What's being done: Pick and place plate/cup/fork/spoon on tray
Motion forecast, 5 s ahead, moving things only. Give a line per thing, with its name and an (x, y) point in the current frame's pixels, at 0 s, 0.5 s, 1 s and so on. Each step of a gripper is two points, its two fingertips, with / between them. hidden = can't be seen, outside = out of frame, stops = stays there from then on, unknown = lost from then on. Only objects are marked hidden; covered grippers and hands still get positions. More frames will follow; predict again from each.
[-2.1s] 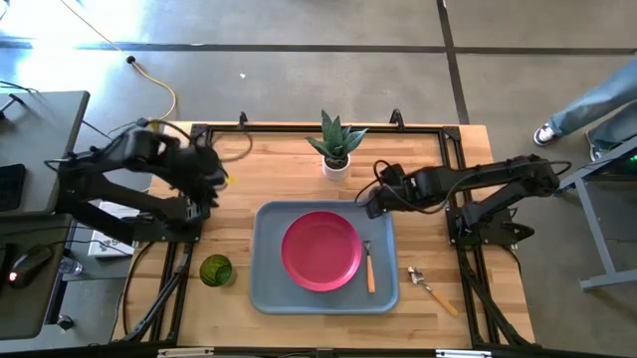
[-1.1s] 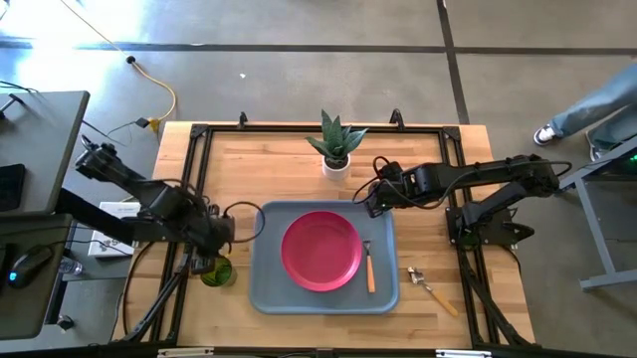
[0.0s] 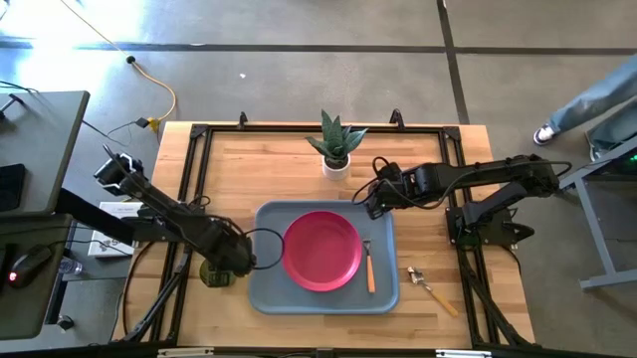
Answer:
green cup: (218, 271) (222, 273) (227, 271) (243, 246) (263, 215) (266, 211) (265, 217) (265, 218) (267, 215) (268, 220) (270, 220)
robot's left gripper: (224, 253)/(223, 261) (224, 258)/(224, 258) (223, 256)/(223, 257) (231, 233)/(231, 234) (247, 204)/(247, 204) (254, 194)/(254, 195) (256, 205)/(256, 205) (257, 201)/(258, 202) (263, 200)/(263, 200) (264, 208)/(264, 208) (265, 209)/(265, 210)

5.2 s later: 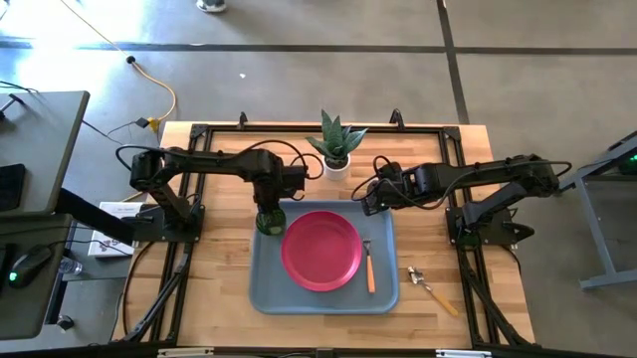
robot's left gripper: (267, 208)/(267, 209) (267, 209)/(267, 211) (267, 207)/(267, 211) (263, 203)/(264, 207) (258, 195)/(260, 198) (275, 172)/(276, 176) (278, 168)/(279, 172) stops
robot's right gripper: (379, 199)/(385, 197) (379, 200)/(385, 198) (379, 200)/(385, 198) (379, 202)/(385, 200) (382, 223)/(387, 221) (399, 261)/(404, 257) (427, 290)/(433, 284) (438, 298)/(446, 289) (437, 299)/(444, 291) (435, 298)/(441, 290) (435, 294)/(441, 288)

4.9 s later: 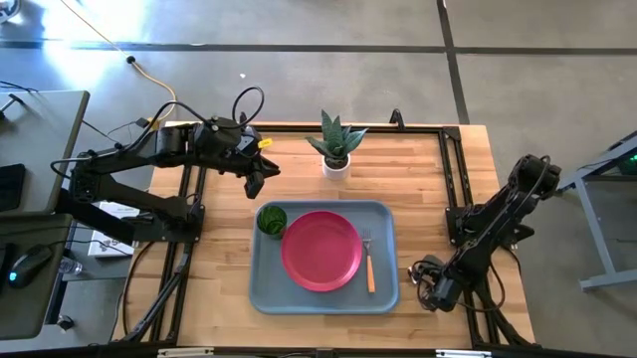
spoon with wooden handle: (432, 290) hidden hidden hidden hidden (386, 265) (382, 264) stops
robot's right gripper: (435, 296)/(441, 288) (435, 289)/(438, 287) (435, 290)/(437, 289) (424, 293)/(425, 292) (402, 286)/(404, 286) (384, 264)/(385, 264) (380, 260)/(381, 260) (378, 264)/(379, 265) stops

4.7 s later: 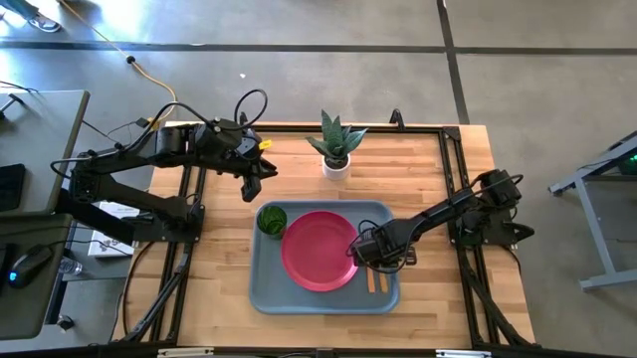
robot's left gripper: (276, 169)/(277, 172) (276, 169)/(277, 172) (276, 168)/(277, 172) (274, 173)/(274, 177) (266, 174)/(267, 177) (260, 199)/(259, 203) (250, 203)/(249, 207) (248, 205)/(248, 209) (249, 203)/(249, 206) (249, 195)/(249, 199) (249, 195)/(249, 199)
robot's right gripper: (377, 266)/(382, 266) (376, 264)/(382, 264) (376, 259)/(383, 260) (372, 241)/(378, 241) (358, 208)/(363, 206) (355, 201)/(360, 200) (327, 192)/(329, 190) (332, 188)/(332, 184) (408, 165)/(408, 158) (403, 188)/(403, 182) (397, 199)/(397, 193)

